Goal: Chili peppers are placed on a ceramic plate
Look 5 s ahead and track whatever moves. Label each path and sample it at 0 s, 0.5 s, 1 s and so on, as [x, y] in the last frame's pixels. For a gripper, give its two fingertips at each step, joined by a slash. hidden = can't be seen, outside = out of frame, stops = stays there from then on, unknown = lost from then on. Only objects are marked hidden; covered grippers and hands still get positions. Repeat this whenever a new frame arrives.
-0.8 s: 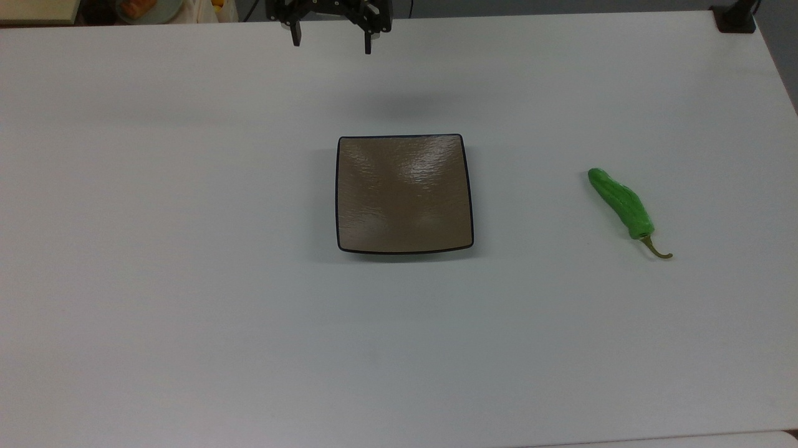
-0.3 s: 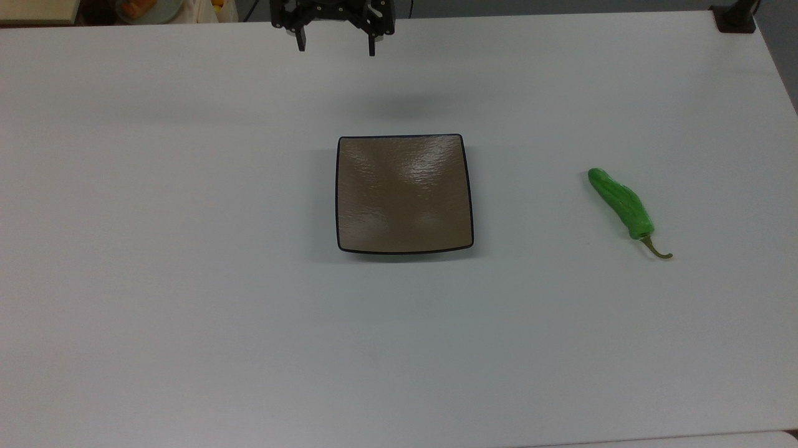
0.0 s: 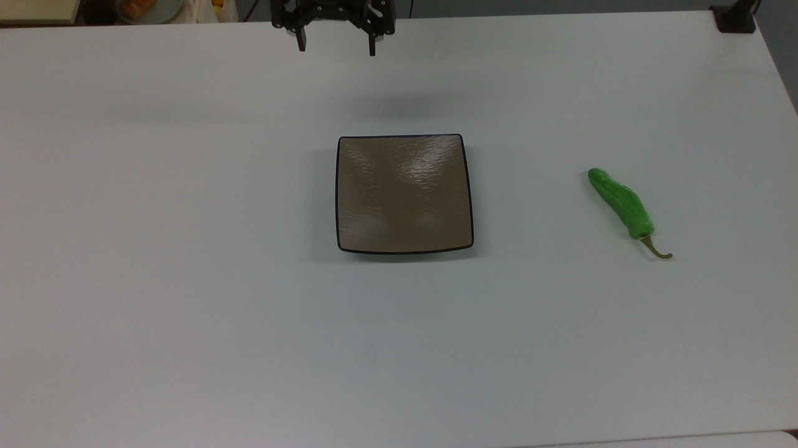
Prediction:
green chili pepper: [625, 207] [625, 207] [625, 207] [625, 207] [625, 207] [625, 207] [627, 208] [610, 184] [554, 147] [480, 138] [428, 165]
gripper: [307, 47]/[370, 51] [336, 64]/[400, 63] [427, 104]/[493, 91] [542, 150]/[604, 127] [606, 198]/[661, 172] [609, 220]/[652, 197] [626, 222]/[644, 214] [609, 208]/[627, 200] [557, 162]/[575, 151] [472, 152]/[490, 141] [424, 160]/[443, 150]

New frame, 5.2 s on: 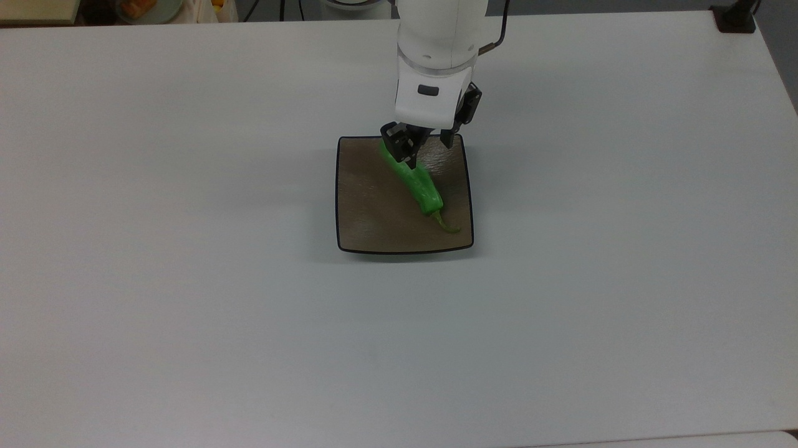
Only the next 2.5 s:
green chili pepper: [415, 182] [405, 189] [400, 194] stops
gripper: [413, 163]/[444, 146] [399, 157]/[452, 135] [347, 94]/[410, 89] [295, 43]/[361, 44] [278, 23]/[342, 26] [283, 27]/[347, 30]

